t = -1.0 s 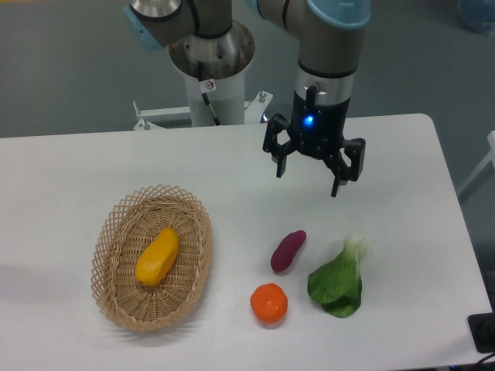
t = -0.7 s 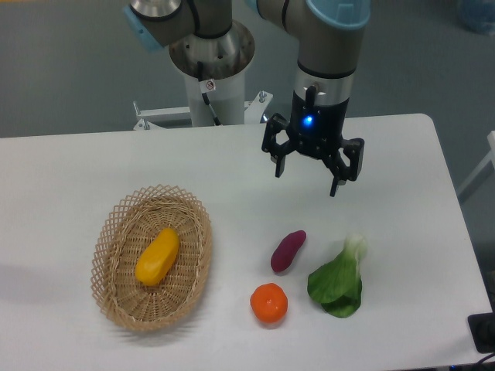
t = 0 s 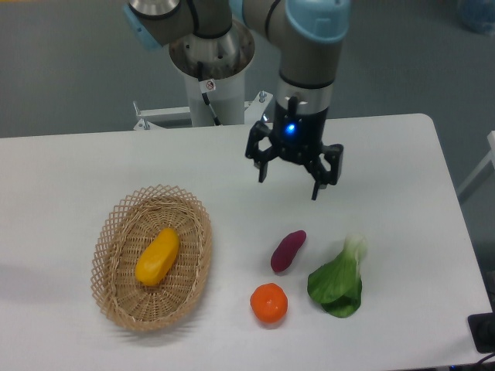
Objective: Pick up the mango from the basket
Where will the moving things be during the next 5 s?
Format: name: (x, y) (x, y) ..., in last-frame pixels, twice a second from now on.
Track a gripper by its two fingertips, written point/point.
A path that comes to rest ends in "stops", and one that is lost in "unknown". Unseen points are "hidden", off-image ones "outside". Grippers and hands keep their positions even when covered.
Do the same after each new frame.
yellow mango: (158, 257) (158, 257) (158, 257) (158, 257) (158, 257) (157, 256) (154, 255) (195, 242) (249, 227) (302, 212) (326, 204)
gripper: (316, 194)/(267, 178) (259, 219)/(212, 204) (205, 236)/(165, 216) (171, 255)/(134, 235) (172, 264)/(136, 244) (170, 269)/(135, 250) (164, 268)/(139, 255) (163, 272)/(139, 260) (239, 263)/(211, 254) (314, 226)/(286, 214) (354, 208)/(324, 195)

